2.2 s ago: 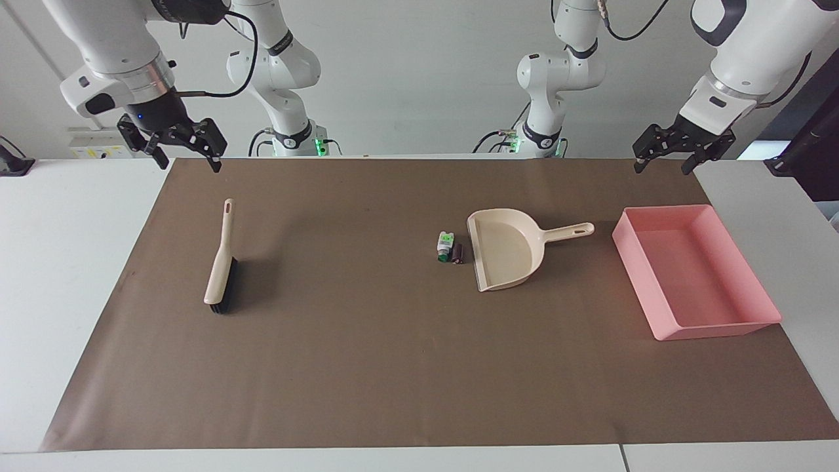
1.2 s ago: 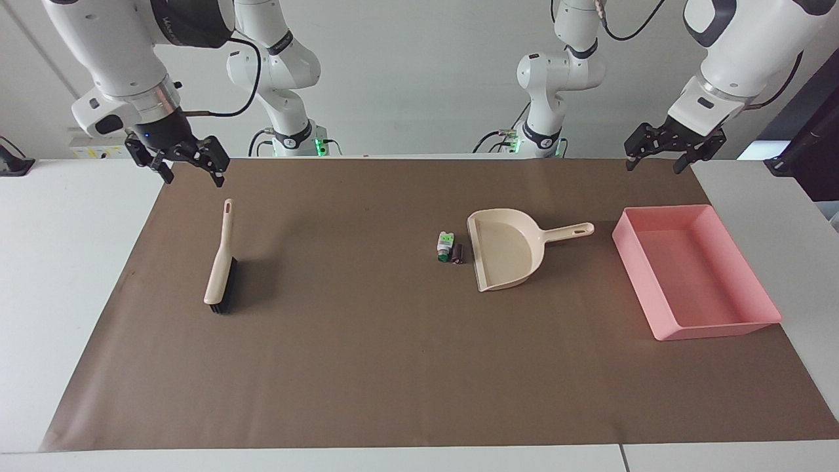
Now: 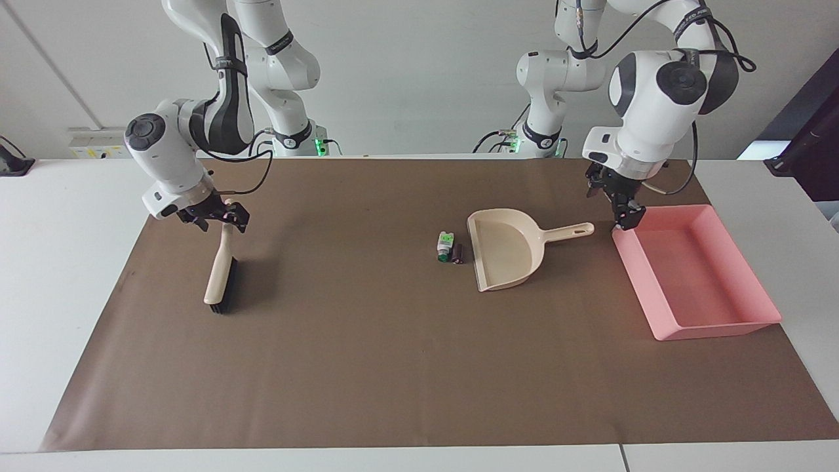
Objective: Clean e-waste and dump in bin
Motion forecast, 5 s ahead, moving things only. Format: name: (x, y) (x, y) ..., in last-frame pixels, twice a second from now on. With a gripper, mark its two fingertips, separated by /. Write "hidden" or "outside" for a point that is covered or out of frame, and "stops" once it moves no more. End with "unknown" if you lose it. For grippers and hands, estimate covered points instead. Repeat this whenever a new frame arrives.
beige hand brush: (222, 262) (222, 262) (222, 262) (222, 262) (223, 262) (244, 260) (329, 247) (382, 231) (411, 233) (445, 234) (475, 226)
green and grey push-button switch: (444, 245) (444, 245) (444, 245) (444, 245) (444, 245) (444, 245) (444, 245) (444, 245) (445, 245) (461, 240) (497, 232)
dark cylindrical capacitor: (456, 253) (456, 253) (456, 253) (456, 253) (456, 253) (456, 253) (456, 253) (456, 253) (456, 253) (467, 255) (497, 265)
robot's left gripper: (593, 198)/(614, 229) (568, 215)/(580, 243) (552, 222)/(565, 247) (551, 224)/(563, 247) (552, 233)/(556, 242) (559, 228)/(564, 237) (562, 228)/(565, 238) (555, 231)/(558, 241) (552, 231)/(554, 241) stops
robot's right gripper: (207, 229)/(242, 231) (214, 231)/(248, 231) (213, 233)/(244, 232) (218, 234)/(242, 233) (228, 235)/(237, 235) (247, 228)/(256, 228) (331, 215)/(341, 214) (372, 200)/(381, 199) (400, 204)/(408, 203) (430, 207)/(439, 206) (469, 195)/(478, 192)

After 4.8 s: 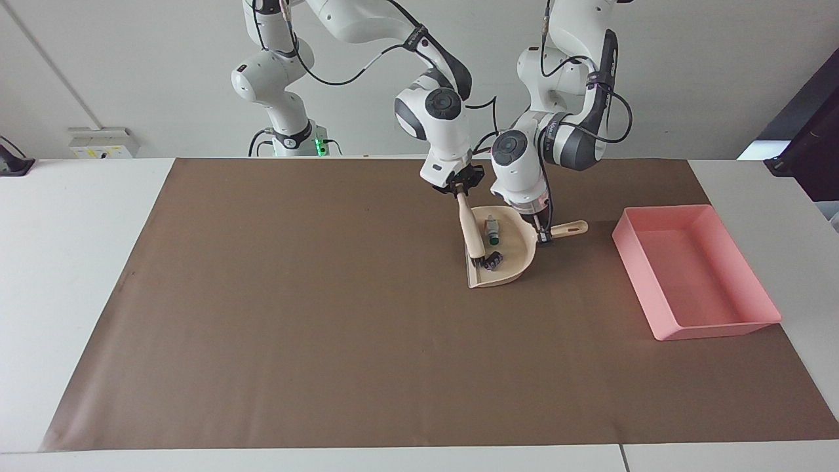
beige hand brush: (469, 228) (485, 222) (444, 214) (355, 226) (250, 257) (212, 264) stops
beige dustpan: (506, 244) (508, 247) (514, 249) (551, 244) (629, 235) (695, 231) (723, 235) (738, 238) (746, 231) (747, 209) (684, 215)
green and grey push-button switch: (493, 231) (505, 233) (508, 233) (542, 226) (616, 216) (681, 212) (710, 214) (720, 219) (663, 251) (654, 264) hidden
dark cylindrical capacitor: (492, 261) (507, 272) (513, 273) (556, 270) (647, 264) (711, 256) (715, 251) hidden hidden hidden hidden
robot's left gripper: (547, 233)/(550, 243) (549, 236)/(551, 246) (552, 241)/(555, 251) (578, 235)/(582, 246) (667, 218)/(675, 229) (752, 210)/(762, 221) (788, 206)/(796, 218) (799, 204)/(809, 215) (805, 183)/(815, 194) (814, 156)/(826, 167) (748, 177)/(758, 188)
robot's right gripper: (458, 196)/(467, 194) (474, 194)/(483, 191) (450, 179)/(459, 176) (345, 196)/(356, 196) (242, 224)/(253, 224) (211, 234)/(221, 234) (215, 236)/(225, 236) (217, 236)/(226, 236) (213, 236)/(223, 235) (213, 236)/(224, 235) (205, 235)/(231, 234)

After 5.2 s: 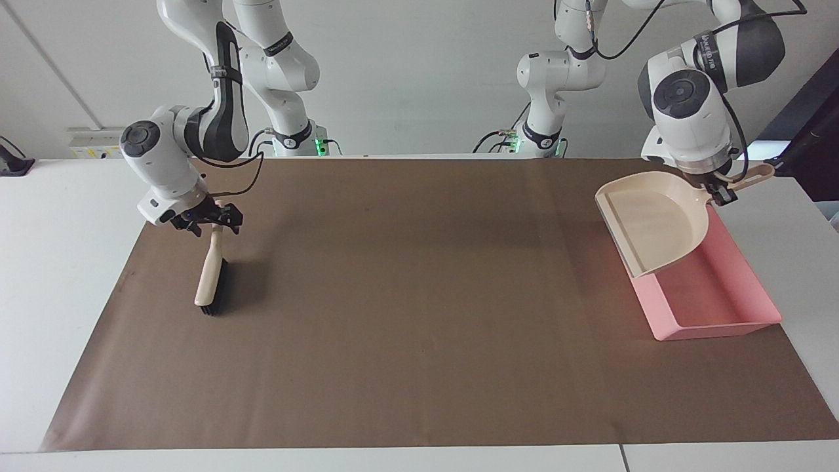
beige dustpan: (661, 219) (579, 235) (552, 249) (532, 253) stops
robot's left gripper: (718, 187)/(726, 198) (629, 223)/(633, 234) (594, 241)/(597, 251) (576, 244)/(578, 254) (571, 245)/(573, 256) (575, 236)/(582, 255) (597, 210)/(631, 228) (607, 215)/(646, 218) (650, 170)/(693, 169) stops
robot's right gripper: (201, 235)/(235, 232) (203, 234)/(243, 230) (199, 204)/(245, 204) (159, 158)/(207, 165) (159, 165)/(204, 171) (168, 165)/(214, 170) stops

